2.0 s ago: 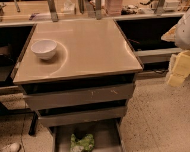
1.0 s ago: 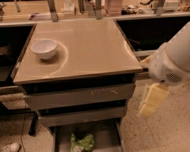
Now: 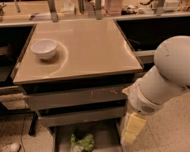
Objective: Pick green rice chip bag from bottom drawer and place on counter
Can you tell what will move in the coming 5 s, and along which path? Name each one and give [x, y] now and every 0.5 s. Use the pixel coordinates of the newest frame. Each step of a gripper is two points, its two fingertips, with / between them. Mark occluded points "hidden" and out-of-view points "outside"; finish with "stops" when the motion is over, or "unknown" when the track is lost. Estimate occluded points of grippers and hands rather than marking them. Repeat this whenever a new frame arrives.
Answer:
robot gripper: [123, 145]/[122, 91] [111, 150]/[111, 111] [99, 151]/[102, 129] [97, 151]/[103, 126] [95, 151]/[101, 128] [92, 151]/[99, 130] [89, 151]/[98, 127] [87, 151]/[96, 129] [84, 151]/[92, 131] [82, 151]/[89, 132] [81, 151]/[88, 132]

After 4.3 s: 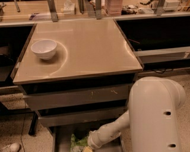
green rice chip bag: [82, 144] [82, 144] [82, 144] [82, 144] [82, 144] [82, 144] [80, 145] [78, 147] [77, 148] stops
robot gripper: [82, 151]/[90, 132] [82, 151]/[88, 132] [81, 151]/[87, 133] [80, 151]/[86, 132] [78, 151]/[84, 131] [77, 151]/[85, 132] [76, 151]/[84, 133] [74, 151]/[82, 136] [73, 151]/[81, 137] [73, 150]/[79, 141] [74, 149]/[78, 142]

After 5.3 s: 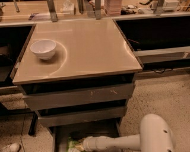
green rice chip bag: [78, 147] [81, 145] [82, 145] [83, 144] [87, 144] [91, 144] [94, 144] [96, 143] [100, 140] [103, 136] [106, 129]
robot gripper: [75, 146]/[78, 142] [79, 143]/[82, 139] [80, 142]/[83, 138] [82, 141]/[85, 138] [87, 140]/[89, 137] [91, 141]/[93, 138] [94, 141]/[96, 138] [97, 140]/[99, 137] [100, 137]/[103, 134] [104, 134]/[106, 131] [107, 127]/[110, 124]

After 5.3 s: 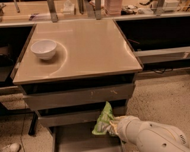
green rice chip bag: [108, 123] [107, 122] [107, 115] [107, 102] [107, 94] [107, 84] [110, 67] [110, 55] [106, 50] [99, 49] [93, 47]
robot gripper: [110, 122]/[113, 119] [109, 120]/[112, 117] [109, 114]/[112, 111] [109, 100]/[113, 97] [109, 92]/[112, 88] [109, 82]/[113, 79] [112, 65]/[116, 62] [111, 51]/[114, 49] [105, 45]/[109, 43] [98, 44]/[101, 41] [90, 42]/[93, 39]

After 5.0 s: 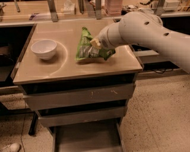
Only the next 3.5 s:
green rice chip bag: [93, 47] [91, 49] [89, 51] [89, 51] [89, 51] [92, 49] [95, 47] [95, 47]
robot gripper: [90, 42]/[93, 39] [88, 44]/[92, 42] [87, 47]/[91, 44] [87, 47]/[91, 44] [87, 47]/[91, 44] [83, 53]/[93, 41] [78, 60]/[96, 37] [82, 50]/[99, 27]

